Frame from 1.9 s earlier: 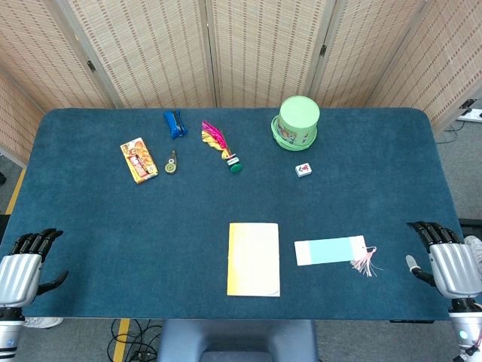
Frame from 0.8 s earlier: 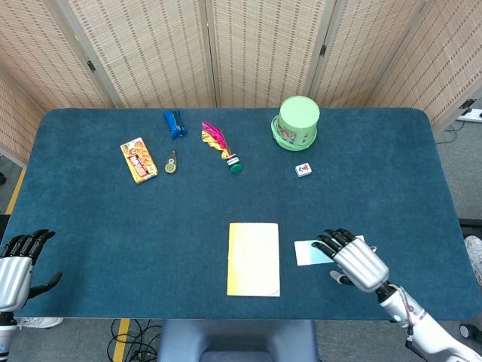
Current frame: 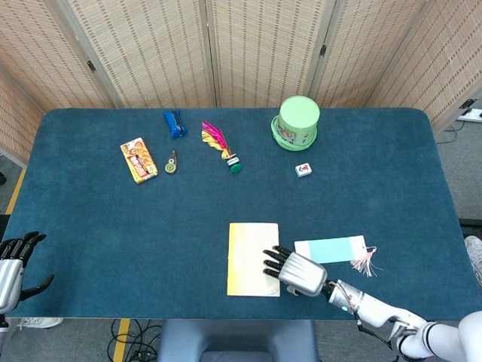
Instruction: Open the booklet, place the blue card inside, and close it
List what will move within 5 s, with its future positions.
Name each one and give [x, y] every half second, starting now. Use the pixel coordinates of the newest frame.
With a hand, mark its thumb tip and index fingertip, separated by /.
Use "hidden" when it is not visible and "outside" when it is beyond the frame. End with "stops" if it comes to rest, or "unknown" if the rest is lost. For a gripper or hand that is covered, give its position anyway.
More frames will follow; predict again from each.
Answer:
white and yellow booklet: [254, 259] [253, 259] [249, 257] [245, 254] [242, 252] [239, 248] [246, 244] [262, 249] [260, 251] [246, 253] [243, 253]
left robot hand: [53, 275]/[46, 236] [50, 276]/[42, 237] [49, 275]/[41, 237] [48, 276]/[40, 237] [47, 276]/[38, 237] [45, 275]/[36, 236] [47, 274]/[37, 235] [51, 274]/[42, 235] [47, 277]/[38, 238] stops
right robot hand: [285, 288]/[264, 271] [277, 285]/[255, 269] [272, 283]/[252, 270] [268, 282]/[249, 271] [265, 281]/[249, 271] [261, 278]/[246, 266] [264, 269]/[256, 256] [272, 273]/[264, 260] [242, 280]/[227, 274] [210, 281]/[193, 277] [216, 263]/[186, 248]

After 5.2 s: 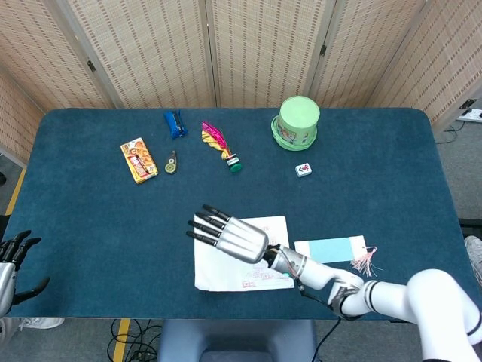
blue card with pink tassel: [331, 250] [331, 250] [331, 250] [331, 250] [331, 250] [331, 251] [323, 228] [297, 209] [271, 228] [264, 245] [260, 255]
left robot hand: [49, 278]/[41, 239] [59, 277]/[53, 238] [65, 278]/[61, 240] [67, 280]/[63, 241] [66, 281]/[62, 241] [65, 281]/[61, 241] [64, 280]/[60, 241] [62, 281]/[57, 242] [59, 282]/[54, 243] stops
right robot hand: [223, 255]/[186, 233] [301, 245]/[275, 211] [336, 259]/[319, 227] [337, 265]/[322, 235] [336, 265]/[322, 236] [335, 264]/[322, 237] [327, 240]/[315, 216] [303, 218]/[287, 198] [276, 232]/[255, 222] [265, 247]/[247, 244] [258, 258]/[242, 260]

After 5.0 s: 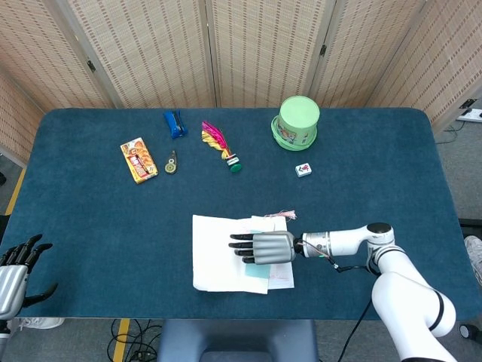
blue card with pink tassel: [260, 255] [249, 255] stops
left robot hand: [57, 284]/[52, 245] [56, 284]/[51, 245] [56, 284]/[51, 245] [57, 284]/[52, 245] [57, 285]/[52, 245] [55, 285]/[50, 246] [56, 286]/[51, 247] [56, 286]/[52, 247] [58, 284]/[53, 245] [66, 272]/[66, 233] [108, 257]/[118, 218]
right robot hand: [258, 258]/[242, 260] [251, 257]/[228, 259] [258, 245]/[229, 242] [261, 256]/[235, 252] [257, 275]/[236, 273] [255, 283]/[237, 282] [252, 284]/[233, 283] [256, 284]/[237, 283] [261, 277]/[242, 273] [286, 252]/[264, 237] [330, 241]/[301, 208]

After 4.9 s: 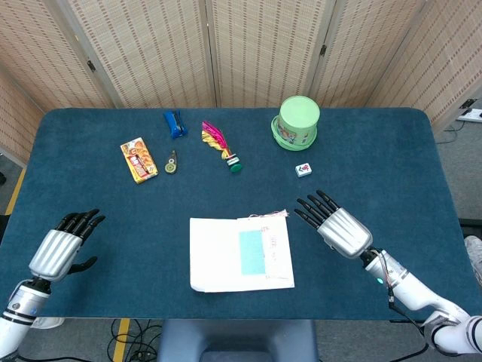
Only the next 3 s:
white and yellow booklet: [241, 254] [241, 254] [241, 254] [254, 254] [265, 253] stops
left robot hand: [96, 258]/[105, 217] [153, 255]/[172, 219] [188, 256]/[207, 221] [218, 254]/[234, 209] [258, 262]/[272, 216] [276, 261]/[292, 215] [266, 260]/[282, 213]
right robot hand: [325, 241]/[294, 210] [354, 241]/[330, 204] [365, 240]/[346, 201] [368, 237]/[351, 197] [368, 235]/[351, 195] [372, 236]/[356, 195] [376, 239]/[359, 198]

